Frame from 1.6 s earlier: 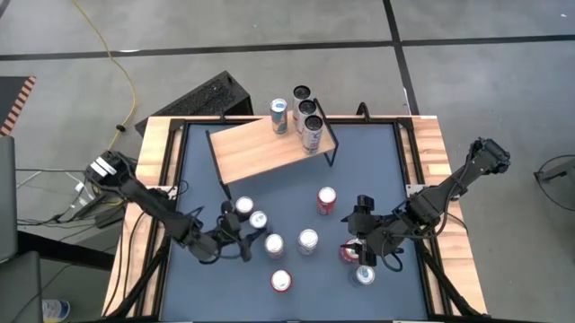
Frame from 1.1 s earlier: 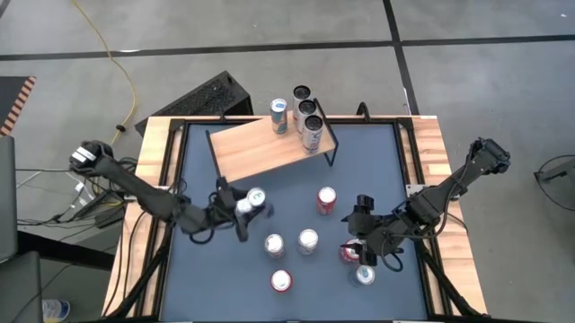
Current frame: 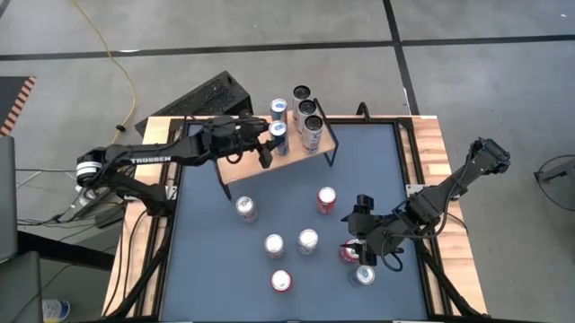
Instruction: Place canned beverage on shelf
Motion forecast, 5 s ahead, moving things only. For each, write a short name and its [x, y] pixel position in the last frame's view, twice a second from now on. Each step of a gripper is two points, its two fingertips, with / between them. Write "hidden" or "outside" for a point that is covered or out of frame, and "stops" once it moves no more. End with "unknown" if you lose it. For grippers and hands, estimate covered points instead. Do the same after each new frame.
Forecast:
robot's left gripper: [278, 125]/[285, 137] [282, 123]/[288, 135] [281, 121]/[288, 133] [279, 117]/[289, 131] [276, 116]/[288, 130] [267, 121]/[279, 136] [263, 129]/[272, 140] [272, 132]/[273, 133] [273, 129]/[274, 130] [265, 140]/[266, 142] [272, 202]/[272, 209]

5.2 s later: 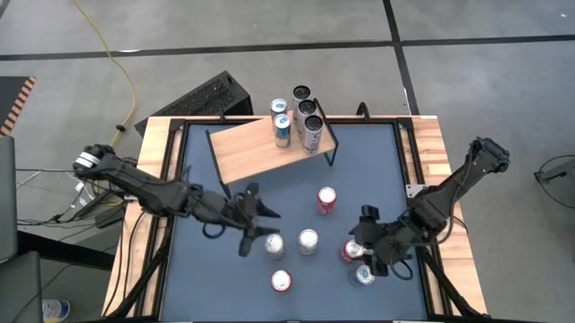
blue and silver slim can: [362, 275] [362, 275] [362, 275] [362, 275] [362, 275] [362, 275] [362, 275] hidden hidden hidden [345, 263]
robot's left gripper: [282, 217]/[281, 230] [297, 235]/[295, 251] [297, 236]/[295, 252] [296, 237]/[294, 252] [293, 237]/[292, 251] [292, 237]/[291, 251] [292, 235]/[292, 249] [290, 233]/[290, 247] [290, 232]/[290, 247] [292, 229]/[291, 244] [300, 223]/[298, 244]
robot's right gripper: [352, 259]/[350, 236] [374, 281]/[373, 258] [371, 291]/[374, 267] [375, 288]/[376, 264] [372, 284]/[370, 260] [369, 288]/[365, 264] [367, 289]/[363, 265] [364, 286]/[361, 264] [364, 284]/[362, 270] [363, 286]/[360, 273] [355, 260]/[352, 247]

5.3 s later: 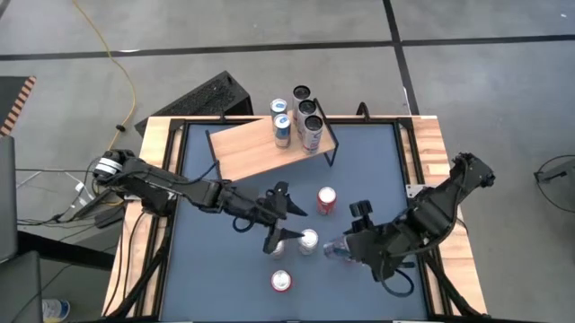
blue and silver slim can: [339, 249] [333, 244] [326, 241] [319, 239] [314, 238] [313, 238] [313, 238] [316, 236] [320, 224] [303, 187] [291, 164]
robot's left gripper: [307, 217]/[305, 236] [322, 221]/[317, 240] [324, 224]/[319, 242] [324, 225]/[319, 243] [328, 231]/[322, 248] [330, 231]/[324, 248] [328, 232]/[323, 249] [328, 231]/[324, 246] [329, 221]/[327, 236] [308, 174]/[309, 192] [296, 150]/[298, 166]
robot's right gripper: [350, 250]/[346, 236] [343, 244]/[339, 230] [337, 242]/[333, 228] [332, 242]/[327, 228] [328, 244]/[324, 230] [327, 242]/[322, 229] [325, 244]/[319, 230] [325, 247]/[319, 228] [345, 241]/[340, 218] [369, 257]/[365, 231] [375, 263]/[371, 237]

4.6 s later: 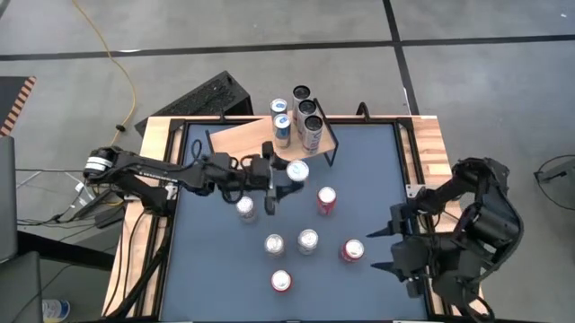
blue and silver slim can: [296, 177] [289, 161] [284, 152] [287, 151] stops
robot's left gripper: [303, 166]/[304, 183] [295, 148]/[297, 164] [287, 140]/[288, 154] [293, 143]/[295, 157] [292, 142]/[295, 155] [292, 139]/[295, 152] [290, 137]/[295, 149] [290, 137]/[295, 148] [290, 140]/[296, 155] [286, 139]/[293, 155] [269, 144]/[275, 162]
robot's right gripper: [371, 259]/[367, 234] [376, 264]/[373, 238] [376, 266]/[373, 240] [376, 267]/[373, 241] [376, 268]/[373, 242] [376, 268]/[373, 242] [376, 268]/[373, 242] [375, 270]/[372, 244] [376, 273]/[372, 247] [377, 275]/[373, 249] [365, 261]/[365, 236]

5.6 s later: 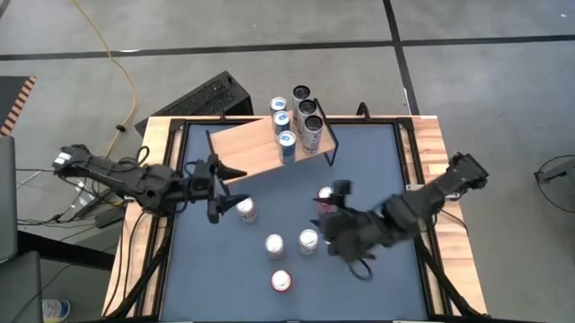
robot's left gripper: [248, 174]/[249, 196] [241, 193]/[241, 217] [245, 198]/[246, 222] [245, 198]/[246, 221] [245, 198]/[246, 222] [245, 198]/[246, 222] [245, 198]/[246, 222] [278, 186]/[283, 207] [293, 169]/[295, 172] [293, 157]/[293, 157] [289, 154]/[289, 154]
robot's right gripper: [311, 217]/[313, 199] [289, 182]/[289, 182] [284, 163]/[284, 163] [282, 160]/[282, 160] [286, 166]/[286, 166] [287, 156]/[287, 156] [287, 147]/[287, 147] [322, 163]/[322, 163] [373, 174]/[373, 174] stops

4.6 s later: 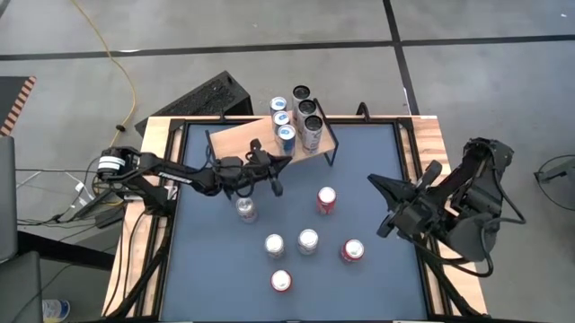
robot's left gripper: [292, 157]/[292, 157] [288, 152]/[288, 152] [282, 148]/[282, 148] [288, 158]/[288, 158] [286, 149]/[286, 149] [281, 146]/[281, 146] [288, 153]/[288, 153] [287, 148]/[287, 148] [286, 150]/[286, 150] [296, 148]/[296, 148] [304, 154]/[304, 154]

